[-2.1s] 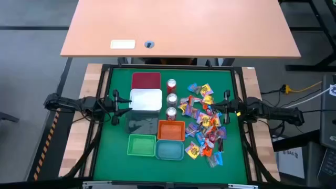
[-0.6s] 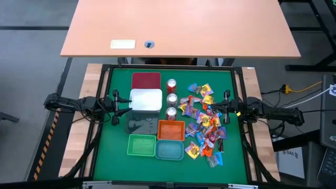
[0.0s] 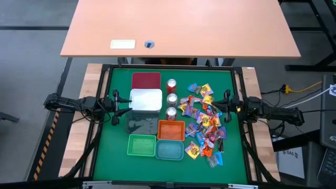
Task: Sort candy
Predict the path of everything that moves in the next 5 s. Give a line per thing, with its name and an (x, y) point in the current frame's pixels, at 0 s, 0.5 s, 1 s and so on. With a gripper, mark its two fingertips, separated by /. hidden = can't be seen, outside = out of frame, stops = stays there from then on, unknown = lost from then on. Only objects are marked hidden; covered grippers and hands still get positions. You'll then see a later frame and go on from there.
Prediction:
yellow and pink candy packet: (206, 90) (206, 90) (206, 90) (206, 90) (206, 90) (206, 91) (205, 91) (202, 82) (192, 67) (174, 63) (158, 70)
robot's right gripper: (211, 103)/(211, 103) (217, 96)/(218, 90) (212, 82)/(218, 77) (207, 83)/(213, 80) (207, 88)/(213, 85) (207, 92)/(212, 89) (208, 92)/(208, 91) (206, 84)/(207, 84) (196, 63)/(196, 63) (175, 64)/(175, 64) (161, 70)/(161, 70)

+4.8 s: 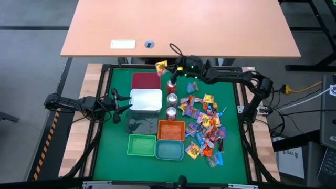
yellow and pink candy packet: (162, 68) (153, 74) (152, 75) (151, 82) stops
robot's right gripper: (165, 67)/(165, 67) (157, 72)/(157, 71) (156, 72)/(157, 70) (160, 68)/(162, 64) (189, 63)/(192, 60) (200, 72)/(203, 69) (198, 81)/(200, 78) (197, 87)/(199, 84) (195, 90)/(197, 87) (192, 89)/(194, 86) (192, 89)/(193, 89)

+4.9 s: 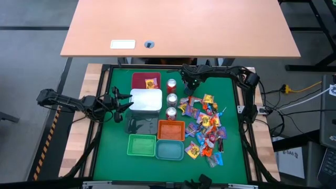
blue and clear candy packet: (190, 88) (191, 84) (191, 77) (173, 83) (159, 92) (154, 100) (153, 105) stops
robot's left gripper: (133, 96)/(134, 103) (133, 96)/(134, 103) (133, 96)/(134, 103) (133, 96)/(134, 103) (133, 97)/(134, 103) (133, 97)/(134, 103) (133, 97)/(134, 103) (132, 96)/(133, 102) (137, 93)/(138, 99) (153, 91)/(154, 98) (158, 94)/(159, 100)
robot's right gripper: (192, 89)/(193, 89) (194, 85)/(194, 84) (195, 78)/(195, 78) (173, 87)/(173, 87) (158, 94)/(158, 94) (155, 96)/(156, 94) (163, 98)/(164, 93) (184, 108)/(185, 104) (202, 106)/(203, 101) (211, 107)/(212, 103) (210, 104)/(211, 99)

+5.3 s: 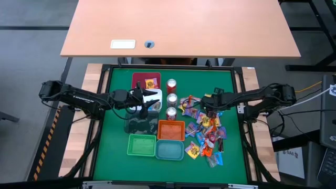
yellow candy packet: (208, 99) (208, 97) hidden (185, 88) (181, 92) (181, 92) (181, 91) (182, 92) hidden hidden hidden
robot's left gripper: (158, 94)/(159, 100) (158, 94)/(159, 100) (158, 94)/(159, 100) (164, 90)/(166, 97) (177, 89)/(178, 96) (177, 90)/(177, 92) (177, 90)/(177, 90) (177, 90)/(177, 90) (177, 90)/(177, 90) (174, 88)/(174, 90) (161, 89)/(163, 94)
robot's right gripper: (211, 104)/(212, 100) (213, 101)/(213, 100) (206, 94)/(206, 93) (189, 92)/(189, 92) (185, 95)/(185, 95) (184, 94)/(184, 94) (184, 94)/(184, 94) (184, 95)/(184, 94) (183, 96)/(185, 89) (184, 96)/(185, 90) (187, 98)/(188, 91)

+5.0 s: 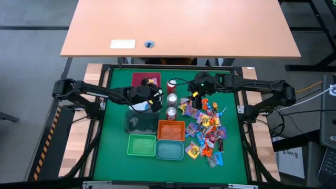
yellow candy packet: hidden (154, 100) (153, 100) (153, 100) (154, 100) (154, 100) (154, 99) (154, 94) (151, 82) (148, 81) (149, 81)
robot's left gripper: (161, 89)/(163, 94) (150, 100)/(150, 104) (150, 99)/(150, 103) (150, 99)/(150, 103) (151, 102)/(152, 105) (152, 103)/(152, 104) (153, 101)/(153, 101) (153, 98)/(153, 98) (146, 82)/(146, 82) (143, 80)/(143, 81) (149, 80)/(150, 83)
robot's right gripper: (187, 98)/(188, 91) (187, 98)/(188, 92) (187, 98)/(188, 92) (187, 98)/(188, 92) (187, 98)/(188, 92) (187, 98)/(188, 92) (187, 98)/(188, 92) (187, 98)/(188, 92) (190, 100)/(191, 93) (193, 104)/(194, 98) (196, 109)/(197, 104)

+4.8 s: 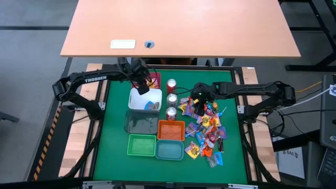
purple candy packet: (192, 112) (192, 112) (192, 111) (192, 111) (191, 109) (186, 100) (179, 92) (175, 87) stops
robot's left gripper: (145, 79)/(146, 82) (152, 82)/(153, 86) (156, 85)/(157, 89) (158, 87)/(159, 91) (163, 89)/(164, 93) (167, 88)/(169, 91) (169, 88)/(171, 91) (169, 88)/(171, 91) (171, 89)/(172, 90) (171, 89)/(171, 89) (170, 87)/(170, 87)
robot's right gripper: (193, 106)/(194, 101) (195, 111)/(197, 106) (196, 113)/(197, 108) (196, 111)/(196, 110) (196, 109)/(196, 109) (191, 97)/(191, 96) (184, 89)/(184, 89) (180, 85)/(180, 85) (179, 84)/(179, 84) (179, 84)/(179, 84) (181, 80)/(183, 76)

